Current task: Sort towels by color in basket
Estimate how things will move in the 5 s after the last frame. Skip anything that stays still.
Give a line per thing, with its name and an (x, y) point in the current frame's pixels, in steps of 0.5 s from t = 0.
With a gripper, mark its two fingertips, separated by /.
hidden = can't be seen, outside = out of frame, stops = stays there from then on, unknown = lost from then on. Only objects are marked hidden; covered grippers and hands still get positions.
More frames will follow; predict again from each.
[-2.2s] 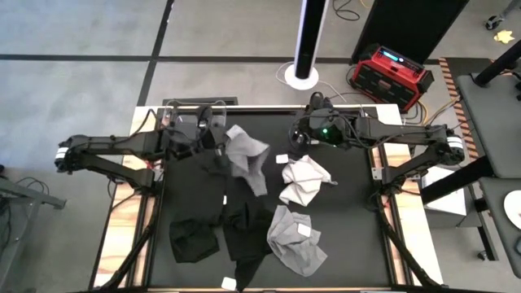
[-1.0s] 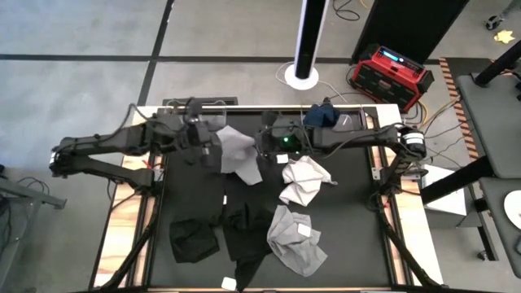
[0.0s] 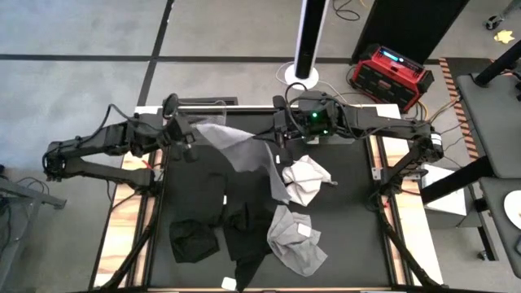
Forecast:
light gray cloth: (247, 154) (245, 157) (257, 157) (248, 136) (252, 143) (258, 141) (251, 145) (233, 157) (228, 161) (227, 158) (227, 156)
left gripper: (205, 116)/(200, 127) (202, 119)/(201, 139) (201, 121)/(204, 141) (210, 129)/(208, 151) (225, 126)/(231, 148) (237, 125)/(246, 141) (240, 141)/(240, 143) (223, 152)/(223, 154) (221, 153)/(221, 156) (223, 150)/(223, 152) (225, 146)/(225, 149)
right gripper: (252, 137)/(252, 139) (252, 138)/(252, 140) (251, 126)/(251, 129) (247, 108)/(247, 111) (247, 108)/(247, 111) (247, 109)/(247, 111) (251, 116)/(252, 119) (263, 130)/(268, 138) (257, 128)/(261, 144) (248, 134)/(250, 149) (239, 139)/(238, 155)

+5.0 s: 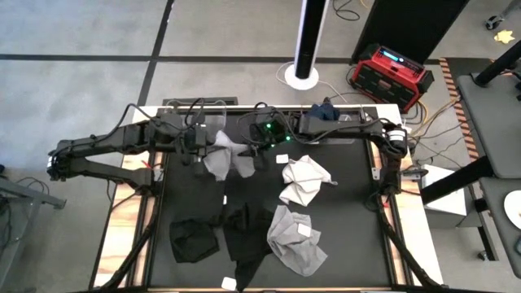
light gray cloth: (227, 156) (235, 154) (245, 154) (243, 149) (246, 148) (244, 145) (224, 136) (200, 125) (184, 109) (189, 118) (198, 120)
left gripper: (225, 146)/(225, 149) (215, 135)/(215, 146) (207, 123)/(209, 142) (228, 129)/(230, 150) (240, 134)/(241, 147) (239, 135)/(239, 138) (217, 126)/(216, 129) (199, 111)/(198, 114) (191, 101)/(190, 103) (200, 107)/(199, 110) (207, 111)/(205, 113)
right gripper: (239, 139)/(238, 155) (243, 143)/(242, 148) (245, 143)/(245, 146) (244, 139)/(244, 142) (242, 138)/(243, 142) (243, 132)/(244, 138) (247, 112)/(249, 123) (250, 112)/(251, 122) (250, 113)/(252, 124) (252, 115)/(253, 126) (253, 116)/(254, 128)

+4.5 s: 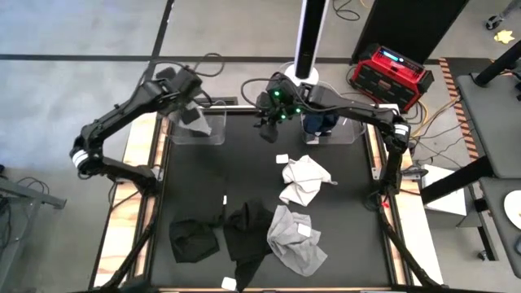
light gray cloth: (189, 118) (198, 120) (203, 123) (204, 126) (204, 125) (203, 125) (201, 125) (199, 125) stops
left gripper: (200, 107)/(199, 110) (207, 111)/(205, 113) (213, 117)/(211, 118) (216, 121)/(210, 124) (219, 118)/(207, 124) (221, 113)/(207, 123) (219, 110)/(209, 122) (217, 107)/(212, 120) (216, 105)/(212, 119) (215, 108)/(206, 119) (214, 110)/(200, 119)

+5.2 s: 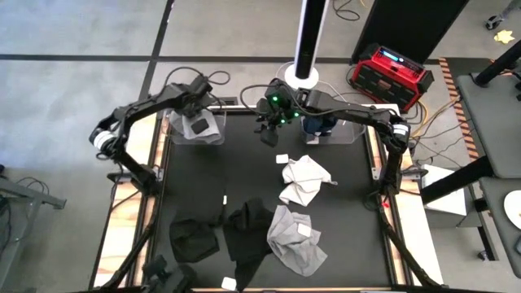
left gripper: (214, 112)/(198, 119) (215, 110)/(200, 119) (216, 109)/(202, 119) (217, 123)/(207, 134) (218, 147)/(212, 159) (220, 164)/(212, 175) (223, 169)/(217, 181) stops
right gripper: (253, 119)/(254, 132) (255, 124)/(257, 137) (257, 129)/(259, 142) (255, 154)/(259, 167) (247, 194)/(253, 208) (240, 214)/(249, 225) (242, 218)/(248, 230) (243, 219)/(248, 228) (248, 214)/(252, 220) (253, 206)/(256, 211) (259, 199)/(260, 202)

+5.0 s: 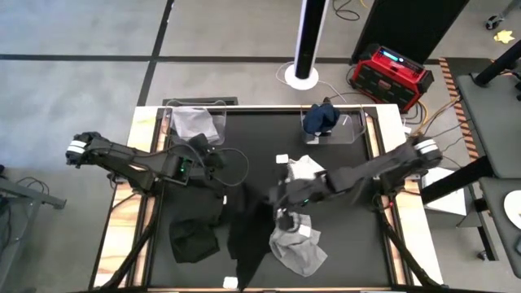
black cloth with white tag: (249, 232) (257, 197) (265, 162) (269, 150) (271, 145) (271, 144) (271, 144) (271, 145) (270, 146) (269, 147) (262, 153)
left gripper: (225, 166)/(217, 178) (231, 160)/(222, 175) (238, 155)/(227, 172) (246, 152)/(240, 169) (255, 150)/(256, 165) (255, 150)/(262, 169) (257, 152)/(266, 170) (261, 157)/(267, 169) (265, 162)/(268, 167) (249, 156)/(251, 158) (240, 148)/(241, 150)
right gripper: (259, 199)/(260, 202) (269, 168)/(270, 171) (280, 136)/(280, 140) (283, 126)/(282, 130) (284, 121)/(283, 125) (284, 121)/(283, 125) (284, 121)/(283, 125) (284, 122)/(283, 125) (283, 123)/(282, 127) (289, 127)/(289, 131) (284, 139)/(283, 145)

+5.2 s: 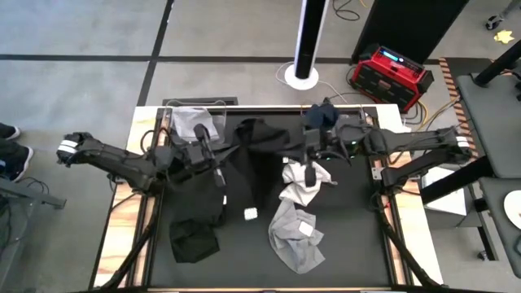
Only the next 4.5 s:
black cloth with white tag: (258, 157) (255, 163) (252, 153) (248, 143) (251, 146) (252, 152) (256, 157) (266, 159) stops
left gripper: (239, 146)/(241, 148) (249, 141)/(251, 143) (244, 136)/(246, 138) (243, 131)/(245, 133) (239, 134)/(246, 136) (232, 137)/(241, 142) (233, 145)/(229, 160) (238, 158)/(230, 179) (243, 165)/(243, 183) (250, 168)/(252, 182)
right gripper: (278, 146)/(276, 154) (256, 150)/(252, 161) (248, 148)/(249, 158) (244, 145)/(245, 149) (246, 145)/(246, 148) (251, 147)/(251, 150) (260, 149)/(260, 152) (269, 146)/(269, 149) stops

